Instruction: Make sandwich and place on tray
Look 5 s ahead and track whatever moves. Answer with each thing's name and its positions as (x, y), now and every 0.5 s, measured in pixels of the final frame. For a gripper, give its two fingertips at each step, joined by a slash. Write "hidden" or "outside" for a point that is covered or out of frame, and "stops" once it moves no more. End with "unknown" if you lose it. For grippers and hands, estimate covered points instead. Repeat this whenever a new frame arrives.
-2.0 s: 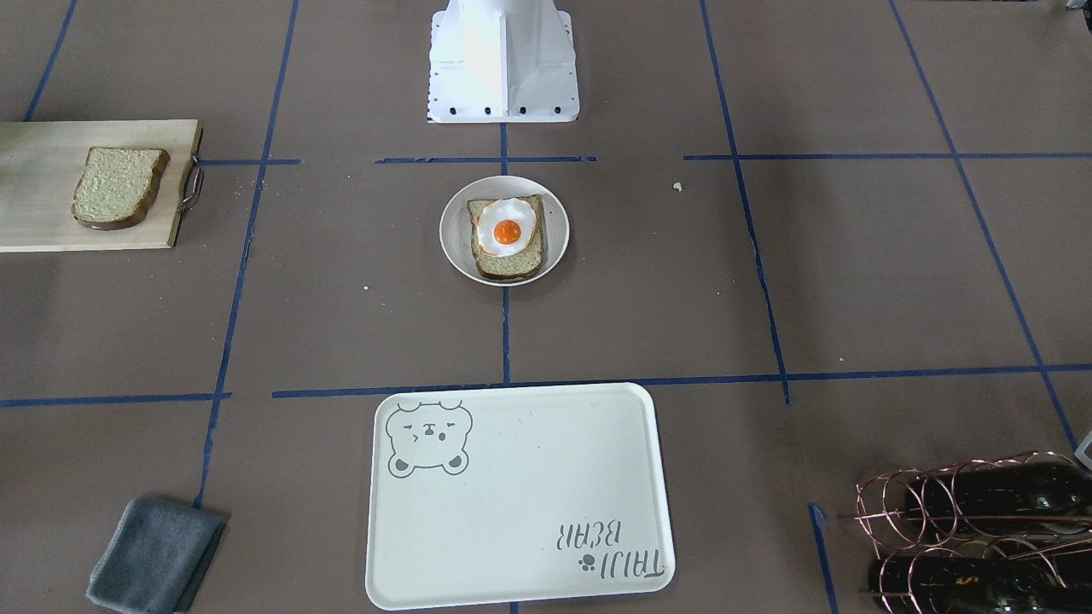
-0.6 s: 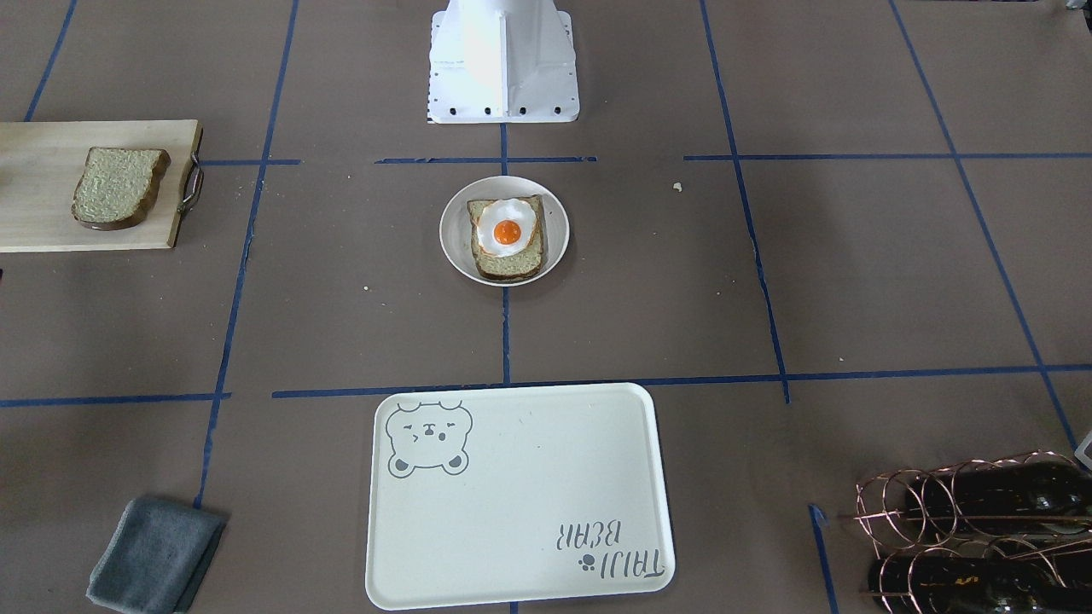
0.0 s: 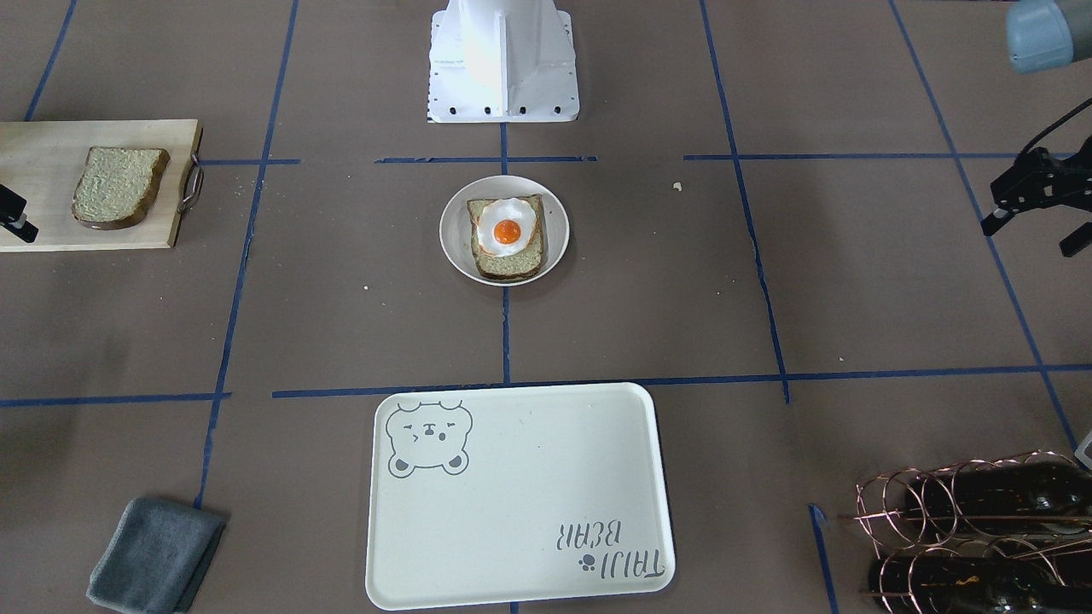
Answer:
plain bread slice: (119, 186) (119, 186) (119, 186) (119, 186) (119, 186) (118, 186) (116, 186) (118, 185) (130, 186) (157, 182) (189, 176)
robot's left gripper: (1058, 251)/(986, 231) (916, 245)/(853, 223) (847, 241)/(788, 218) (828, 240)/(769, 215) (820, 242)/(761, 217) (820, 243)/(762, 219) (821, 243)/(762, 219) (820, 244)/(761, 219) (821, 245)/(762, 221) (821, 245)/(762, 221) (807, 249)/(748, 223)
robot's right gripper: (34, 237)/outside (59, 198)/(5, 202) (88, 186)/(33, 189) (107, 189)/(57, 193) (107, 186)/(57, 190) (111, 179)/(64, 184) (108, 178)/(78, 181) (104, 179)/(89, 181) (105, 178)/(99, 179) (115, 176)/(113, 176) (157, 164)/(155, 165)

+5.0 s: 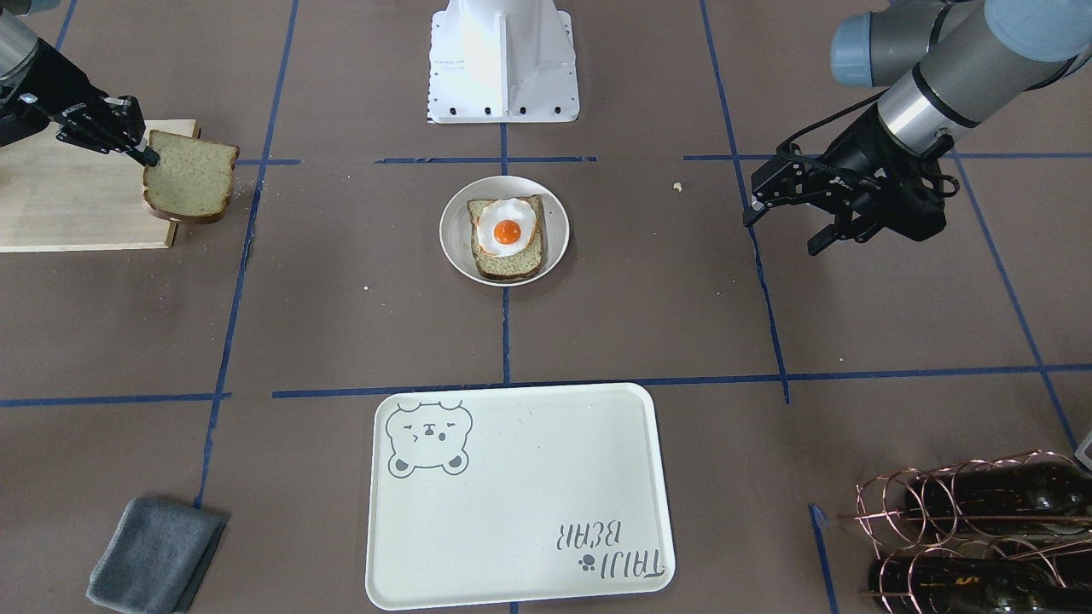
plain bread slice: (189, 176) (282, 189) (382, 196) (484, 202) (497, 213) (495, 225) stops
robot's left gripper: (807, 249)/(748, 223) (799, 263)/(740, 232) (809, 290)/(748, 261) (790, 296)/(730, 276) (754, 293)/(696, 279) (710, 278)/(654, 266) (653, 252)/(604, 241) (595, 230)/(569, 224) (575, 223)/(553, 220) stops
robot's right gripper: (157, 164)/(155, 165) (245, 174)/(243, 175) (383, 188)/(380, 189) (463, 185)/(461, 186) (469, 201)/(466, 202) (479, 207)/(462, 211) (461, 210)/(405, 216) (396, 215)/(332, 218) (363, 222)/(296, 226) (355, 225)/(288, 229) (354, 224)/(287, 228)

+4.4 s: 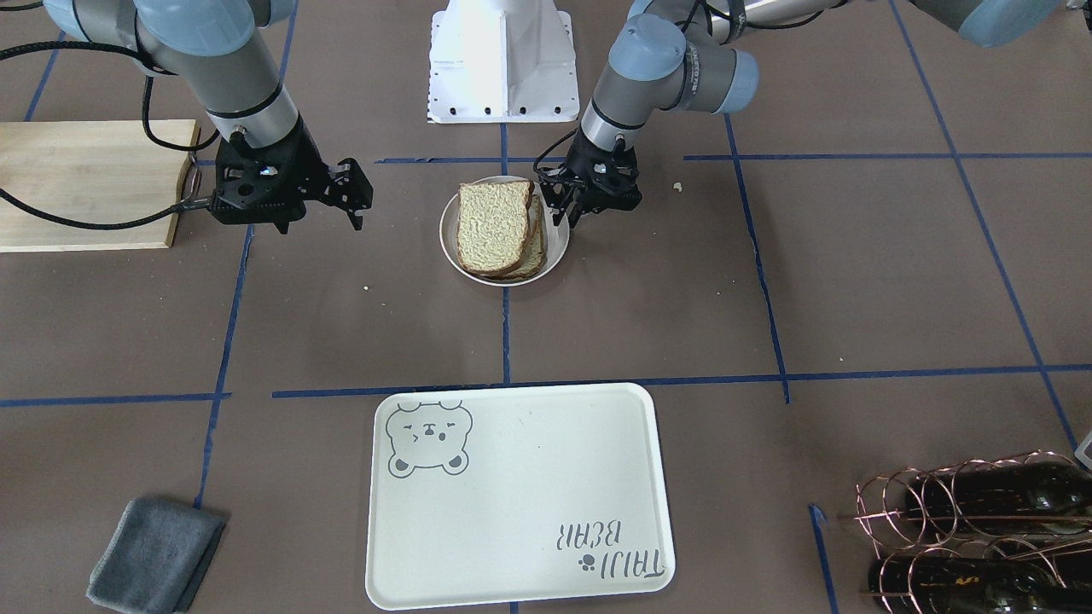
plain bread slice: (495, 227) (490, 224) (485, 221) (481, 228) (480, 296) (480, 363) (486, 413) (496, 450) (507, 486) (510, 496) (510, 496)
white round plate: (503, 230) (500, 228) (497, 225) (495, 233) (494, 296) (493, 359) (500, 406) (512, 441) (524, 476) (527, 486) (527, 486)
bread slice with fried egg: (507, 235) (504, 233) (501, 231) (498, 238) (497, 301) (497, 364) (503, 410) (513, 443) (524, 477) (527, 486) (527, 486)
robot's left gripper: (570, 223)/(554, 221) (568, 225)/(559, 224) (566, 226)/(560, 225) (555, 218)/(553, 217) (548, 217)/(546, 217) (553, 294)/(550, 295) (564, 380)/(562, 382) (575, 410)/(573, 412) (575, 420)/(572, 424) (617, 374)/(586, 396) (694, 316)/(645, 323)
robot's right gripper: (356, 225)/(289, 228) (354, 225)/(287, 228) (353, 222)/(286, 226) (344, 219)/(276, 223) (303, 214)/(233, 220) (214, 215)/(139, 225) (48, 236)/outside outside outside stops

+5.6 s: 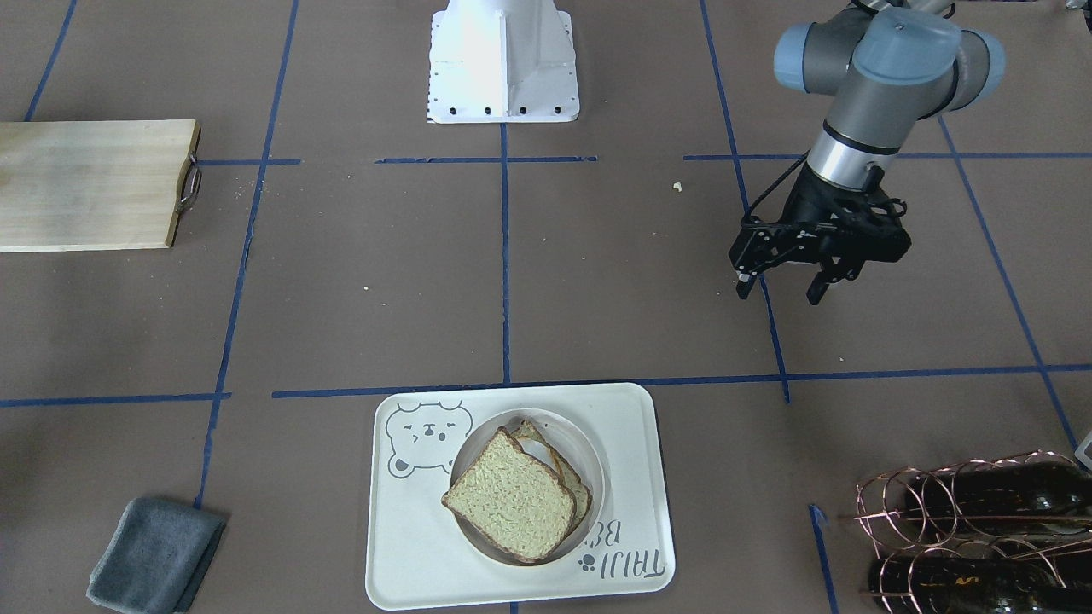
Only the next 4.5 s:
robot's left gripper: (805, 300)/(740, 294) (970, 317)/(891, 309) outside/(1053, 278) outside/(1076, 249) outside outside stops

